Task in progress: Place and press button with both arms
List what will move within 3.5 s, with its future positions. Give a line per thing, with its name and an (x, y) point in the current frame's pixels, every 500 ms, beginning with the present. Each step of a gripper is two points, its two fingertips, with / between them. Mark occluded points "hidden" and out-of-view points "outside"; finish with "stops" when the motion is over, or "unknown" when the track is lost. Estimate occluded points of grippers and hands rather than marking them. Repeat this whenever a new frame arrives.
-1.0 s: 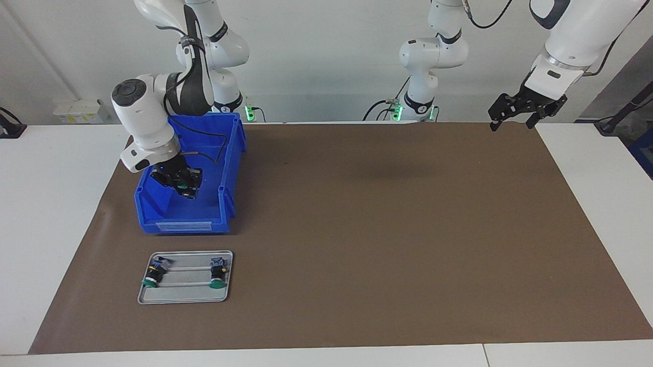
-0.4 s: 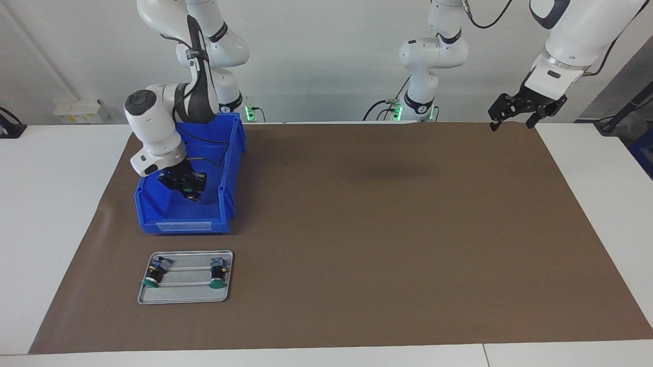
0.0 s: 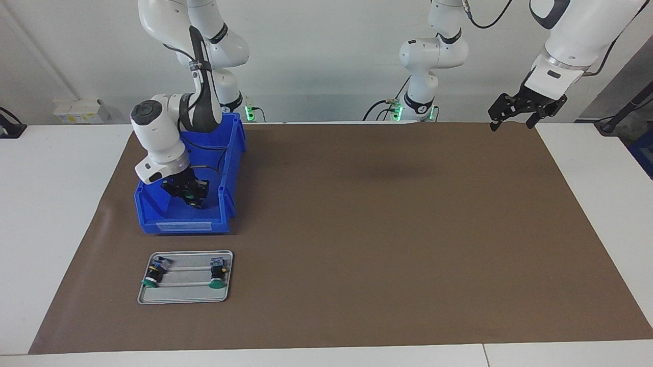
robot's right gripper: (189, 203)/(200, 203) (174, 199)/(202, 200) (147, 167)/(180, 168) (136, 130)/(171, 133) (134, 125)/(170, 127) (128, 126)/(166, 128) stops

